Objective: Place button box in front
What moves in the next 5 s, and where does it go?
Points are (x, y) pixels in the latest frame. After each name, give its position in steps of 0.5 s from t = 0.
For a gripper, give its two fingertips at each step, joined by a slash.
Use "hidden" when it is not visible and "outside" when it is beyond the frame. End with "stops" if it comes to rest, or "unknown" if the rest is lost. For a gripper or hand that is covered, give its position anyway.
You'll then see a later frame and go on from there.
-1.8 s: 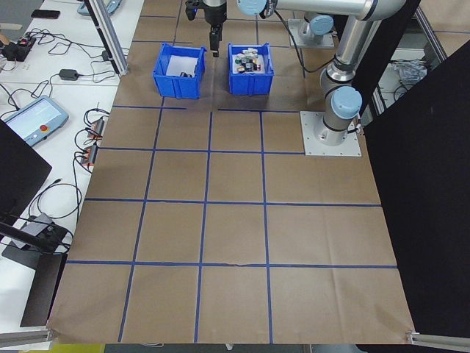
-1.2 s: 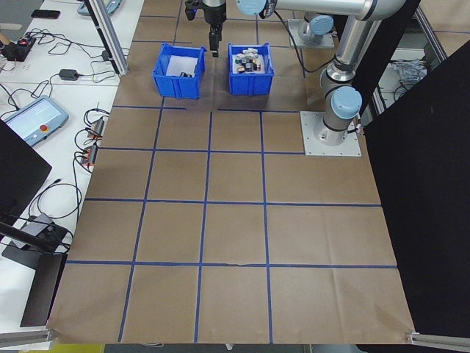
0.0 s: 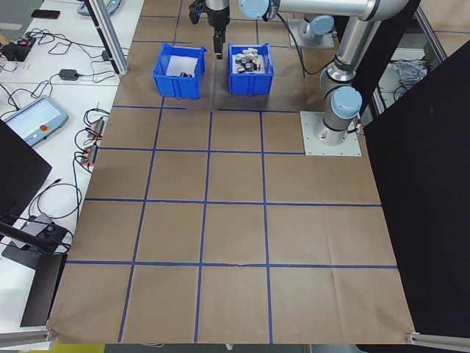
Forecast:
blue bin with white liner: (179, 71) (179, 71) (179, 71) (179, 71) (179, 71) (179, 71) (177, 69) (175, 66) (175, 43) (175, 16) (188, 4)
right gripper: (220, 59)/(219, 51) (230, 61)/(227, 53) (246, 59)/(238, 53) (263, 57)/(249, 52) (280, 55)/(259, 52) (281, 57)/(261, 53) (281, 58)/(261, 55) (281, 58)/(261, 56) (277, 59)/(263, 58) (272, 61)/(265, 60) (267, 56)/(263, 56)

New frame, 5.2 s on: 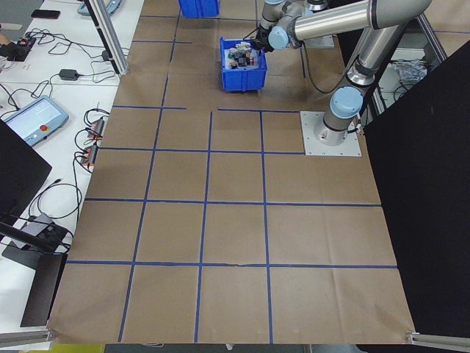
blue bin with white liner: (199, 2) (208, 4) (218, 5) (222, 5) (225, 5) (227, 5) (227, 7) (228, 15) (229, 23) (235, 33) (242, 43)
blue bin full of buttons: (243, 65) (229, 68) (216, 71) (199, 67) (181, 61) (170, 58) (173, 61) stops
left gripper: outside outside outside outside outside outside outside outside (245, 12)/(249, 12) (251, 21)/(255, 22) (258, 31)/(262, 31)
right gripper: (264, 53)/(260, 52) (253, 56)/(249, 56) (242, 60)/(237, 59) (224, 56)/(219, 55) (204, 50)/(199, 49) (191, 46)/(187, 45) (195, 47)/(189, 45) (199, 46)/(188, 38) (203, 44)/(188, 32) (217, 48)/(208, 37) (231, 52)/(228, 43)

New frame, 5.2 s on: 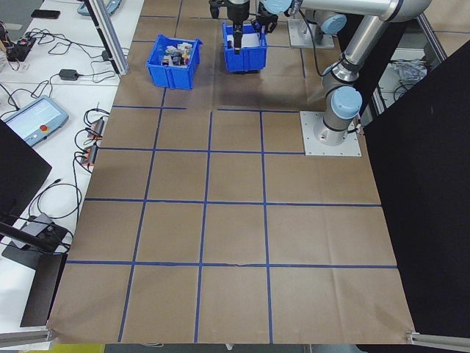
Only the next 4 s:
blue bin with white liner: (245, 48) (245, 52) (245, 56) stops
left gripper: (261, 35)/(265, 36) (261, 40)/(266, 41) (262, 45)/(266, 46) (258, 47)/(268, 49) (253, 39)/(268, 42) (250, 27)/(267, 30) outside outside outside

